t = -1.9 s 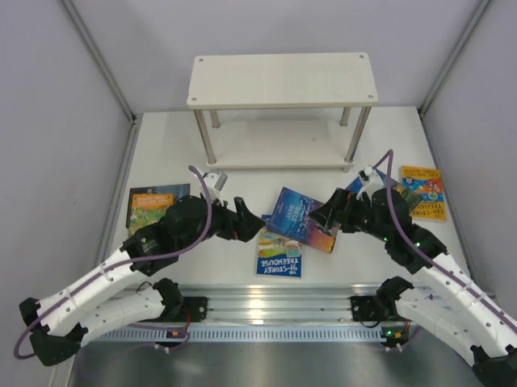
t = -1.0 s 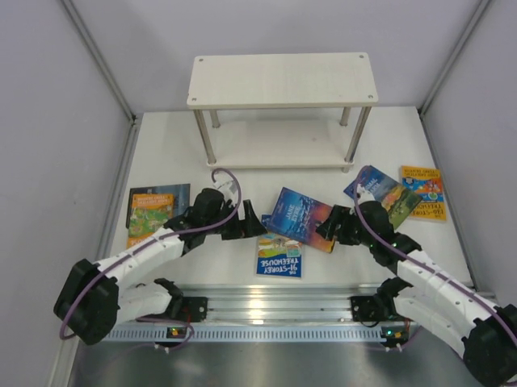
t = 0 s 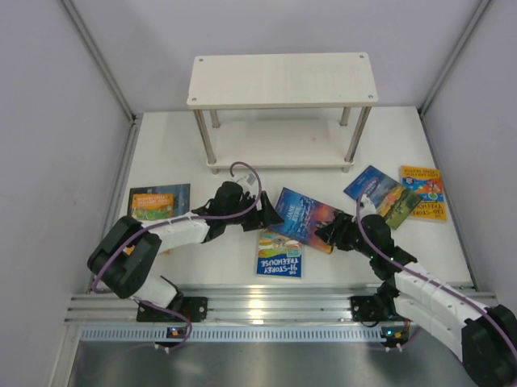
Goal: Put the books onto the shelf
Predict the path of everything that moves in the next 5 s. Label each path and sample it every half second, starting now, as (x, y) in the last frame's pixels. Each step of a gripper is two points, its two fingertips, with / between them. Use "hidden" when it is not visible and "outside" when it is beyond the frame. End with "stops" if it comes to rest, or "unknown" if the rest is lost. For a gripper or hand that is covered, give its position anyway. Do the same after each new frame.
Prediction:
blue sunset Jane Eyre book: (305, 219) (303, 224) (301, 228) (294, 236) (283, 234) (276, 185) (277, 101) (275, 66) (273, 67) (271, 72) (268, 74)
robot's left gripper: (268, 225)/(284, 221) (280, 225)/(286, 223) (281, 216)/(285, 215) (266, 222)/(269, 223) (259, 224)/(263, 225) (251, 182)/(255, 179) (235, 93)/(239, 88) (236, 58)/(238, 51) (230, 71)/(239, 57) (222, 81)/(239, 72) (206, 61)/(221, 54)
robot's right gripper: (317, 232)/(327, 234) (315, 232)/(325, 235) (300, 196)/(319, 190) (293, 218)/(304, 206) (295, 223)/(307, 214) (315, 169)/(331, 184) (351, 96)/(358, 117) (333, 65)/(347, 83) (321, 79)/(339, 87) (321, 76)/(334, 79) (310, 79)/(320, 84)

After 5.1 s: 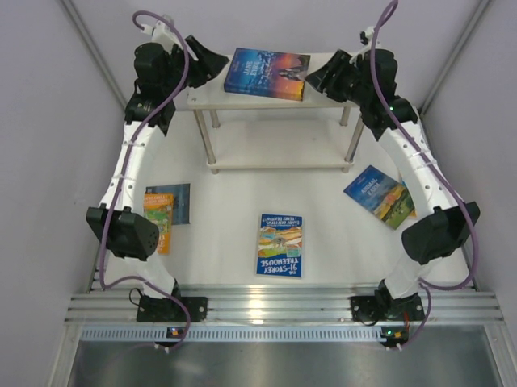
blue sunset Jane Eyre book: (267, 74) (267, 74) (271, 73) (285, 73) stops
robot's left gripper: (213, 65)/(225, 58) (222, 76)/(231, 71) (230, 80)/(235, 77) (244, 83)/(249, 81) (246, 83)/(252, 81) (236, 86)/(254, 82) (210, 86)/(237, 83) (222, 195)/(242, 196) (237, 243)/(254, 240) (244, 247)/(258, 244) (256, 243)/(259, 242)
robot's right gripper: (306, 79)/(316, 83) (298, 81)/(307, 85) (301, 80)/(310, 83) (315, 76)/(323, 78) (318, 75)/(325, 77) (315, 73)/(330, 76) (334, 62)/(359, 70) (336, 174)/(356, 182) (305, 232)/(324, 236) (298, 240)/(315, 243) (288, 240)/(307, 242)

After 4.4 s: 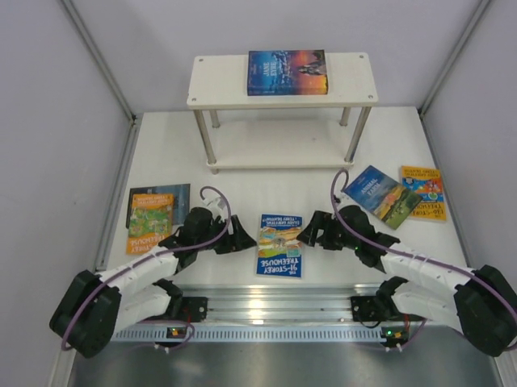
blue 91-Storey Treehouse book: (279, 246) (281, 245) (282, 243) (284, 242) (285, 240) (285, 238) (283, 236) (271, 238) (272, 239) (275, 240) (278, 231)
robot's left gripper: (241, 245)/(256, 243) (253, 244)/(260, 242) (261, 241)/(261, 241) (264, 239)/(264, 239) (265, 236)/(265, 236) (265, 236)/(265, 236) (264, 236)/(264, 236) (265, 241)/(265, 241) (261, 245)/(261, 245) (268, 242)/(268, 242) (272, 247)/(272, 247)
robot's right gripper: (298, 237)/(316, 239) (291, 242)/(310, 244) (283, 234)/(303, 237) (291, 240)/(305, 244) (293, 231)/(304, 235) (295, 230)/(304, 234) (295, 228)/(303, 231) (277, 228)/(280, 229) (277, 237)/(285, 241) (282, 225)/(289, 231) (291, 233)/(301, 238)

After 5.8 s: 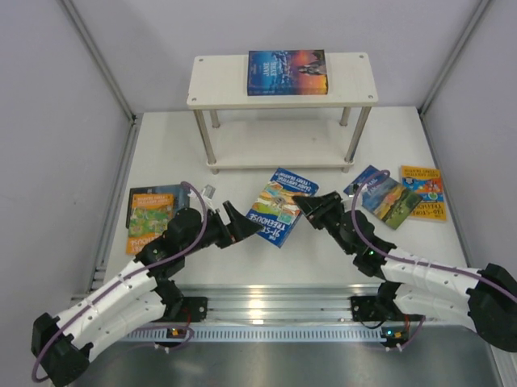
blue 91-Storey Treehouse book: (282, 207) (280, 201) (280, 201) (280, 201) (272, 183) (274, 146) (279, 140) (280, 143) (281, 146) stops
robot's left gripper: (246, 233)/(262, 226) (251, 225)/(262, 218) (254, 217)/(256, 216) (253, 216)/(256, 215) (222, 201)/(244, 194) (197, 208)/(221, 202) (191, 215)/(215, 210) (187, 217)/(210, 212) stops
robot's right gripper: (295, 197)/(296, 199) (292, 190)/(293, 193) (294, 196)/(296, 200) (288, 202)/(291, 207) (281, 188)/(283, 190) (277, 144)/(279, 147) (286, 141)/(287, 144) (281, 147)/(284, 156) (283, 153)/(284, 157) (287, 155)/(288, 159) (287, 154)/(288, 158)

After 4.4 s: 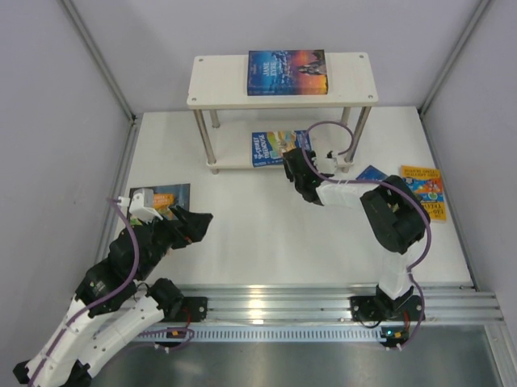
robot's left gripper: (187, 220)/(210, 214) (188, 220)/(211, 214) (188, 220)/(211, 213) (189, 221)/(212, 214) (190, 222)/(213, 215) (190, 222)/(213, 215) (189, 222)/(212, 215) (189, 222)/(212, 215) (189, 222)/(212, 214) (184, 214)/(211, 205) (160, 215)/(179, 196)
robot's right gripper: (286, 155)/(287, 159) (287, 154)/(288, 159) (286, 153)/(287, 158) (286, 152)/(289, 163) (286, 156)/(288, 163) (285, 155)/(287, 161) (285, 155)/(286, 159) (285, 155)/(287, 159) (282, 151)/(285, 157) (253, 163)/(264, 170) (198, 208)/(216, 211)

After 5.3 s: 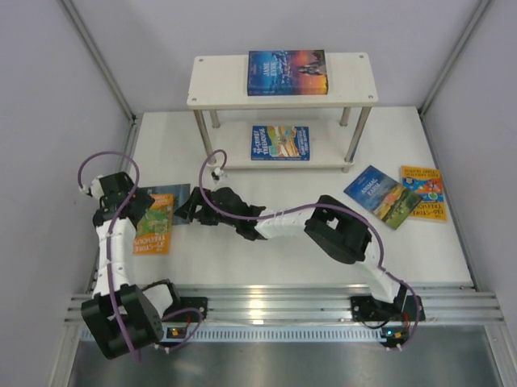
orange and green Treehouse book: (149, 224) (149, 224) (151, 215) (176, 211) (202, 208) (230, 201) (256, 178) (260, 175) (258, 177) (257, 182) (256, 186)
dark grey-blue book: (158, 206) (158, 206) (167, 200) stops
robot's left gripper: (129, 226)/(146, 205) (122, 243)/(130, 229) (131, 227)/(133, 223) (139, 225)/(140, 223) (131, 211)/(138, 194) (182, 198)/(191, 183) (214, 209)/(219, 195) (224, 206)/(227, 191) (233, 208)/(237, 193) (235, 204)/(239, 192) (240, 201)/(241, 198)
robot's right gripper: (175, 214)/(192, 216) (161, 230)/(176, 231) (159, 230)/(174, 232) (169, 229)/(175, 230) (194, 227)/(196, 228) (242, 220)/(244, 221) (265, 197)/(266, 198) (261, 197)/(262, 199) (258, 196)/(259, 198) (252, 199)/(253, 201) (259, 202)/(263, 207)

